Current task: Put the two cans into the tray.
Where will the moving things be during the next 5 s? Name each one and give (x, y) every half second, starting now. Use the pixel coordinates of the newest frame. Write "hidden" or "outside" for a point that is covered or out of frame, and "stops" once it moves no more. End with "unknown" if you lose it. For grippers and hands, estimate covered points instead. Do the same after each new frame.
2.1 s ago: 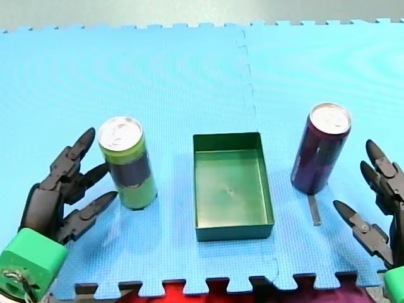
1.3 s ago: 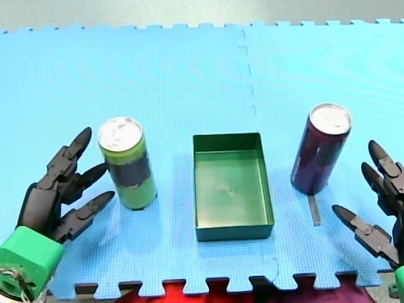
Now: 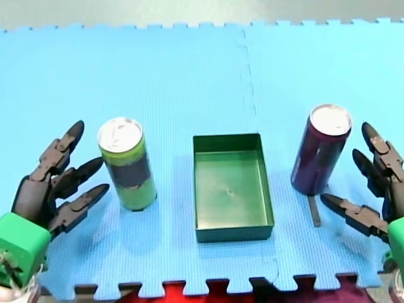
dark purple can: (321, 148) (321, 148) (321, 148) (321, 148) (321, 148) (321, 148) (320, 148) (317, 146) (317, 144) (321, 141) (326, 132)
robot's right hand: (330, 167) (327, 163) (324, 156) (323, 155) (319, 151) (313, 148) (309, 145) (304, 141) (300, 139) (307, 135) (312, 133)

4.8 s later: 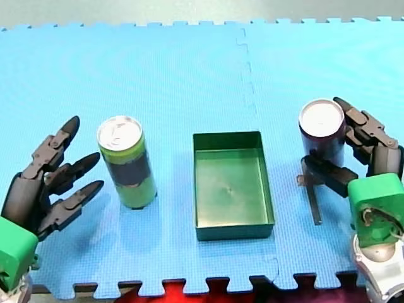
dark purple can: (323, 141) (330, 121) (329, 97) (305, 83) (274, 88) (251, 102) (251, 126) (255, 125) (256, 113) (246, 114) (241, 121)
robot's left hand: (95, 174) (94, 173) (97, 174) (100, 173) (103, 174) (107, 176) (106, 179) (102, 180) (101, 181) (103, 183) (105, 184)
robot's right hand: (309, 134) (315, 118) (313, 91) (288, 75) (252, 82) (229, 99) (231, 121) (237, 120) (235, 109) (230, 110) (224, 117)

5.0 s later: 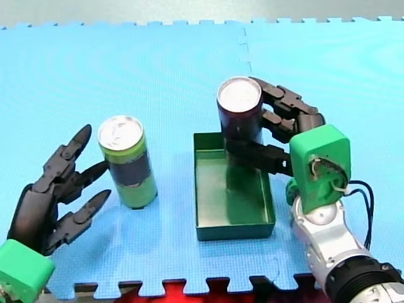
dark purple can: (241, 122) (244, 132) (247, 136) (250, 141) (251, 143) (245, 142) stops
robot's left hand: (105, 184) (103, 182) (99, 182) (97, 183) (95, 182) (96, 182) (97, 182) (97, 182) (97, 181) (95, 177) (91, 178)
robot's right hand: (224, 118) (226, 130) (230, 133) (232, 138) (232, 140) (228, 139) (230, 140) (245, 143) (249, 147) (268, 157) (305, 172)

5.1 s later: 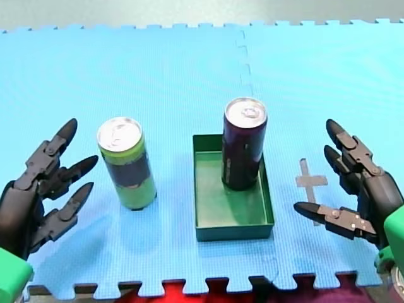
green can with black band: (128, 163) (128, 163) (128, 163) (135, 164) (143, 165) (146, 165) (146, 165) (146, 165) (146, 165) (147, 166) (151, 169)
robot's left hand: (90, 178) (89, 176) (102, 180) (113, 189) (121, 198) (126, 199) (124, 193) (125, 191) (132, 190) (138, 185) (143, 186)
robot's right hand: (306, 171) (306, 164) (305, 158) (314, 154) (320, 152) (321, 155) (324, 158) (328, 160) (329, 161) (329, 161) (335, 159)

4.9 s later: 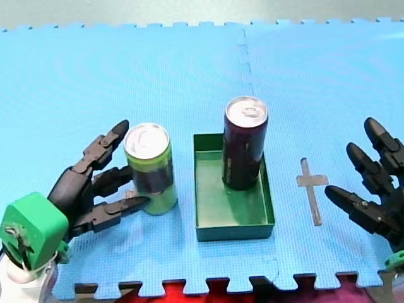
green can with black band: (151, 169) (151, 169) (151, 168) (152, 167) (150, 165) (150, 164) (150, 164) (151, 162) (147, 158) stops
robot's left hand: (142, 186) (144, 186) (141, 189) (137, 186) (120, 165) (88, 188) (72, 213) (98, 211) (118, 179) (113, 185) (112, 188)
robot's right hand: (334, 159) (335, 160) (335, 161) (334, 162) (333, 163) (333, 166) (333, 166) (328, 170) (326, 172) (328, 171) (331, 171)

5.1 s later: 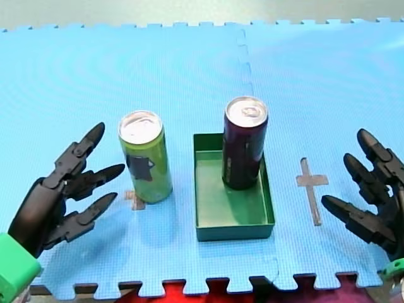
robot's left hand: (113, 188) (112, 189) (114, 197) (114, 197) (112, 197) (110, 195) (109, 181) (99, 174) (99, 173) (84, 184) (75, 190)

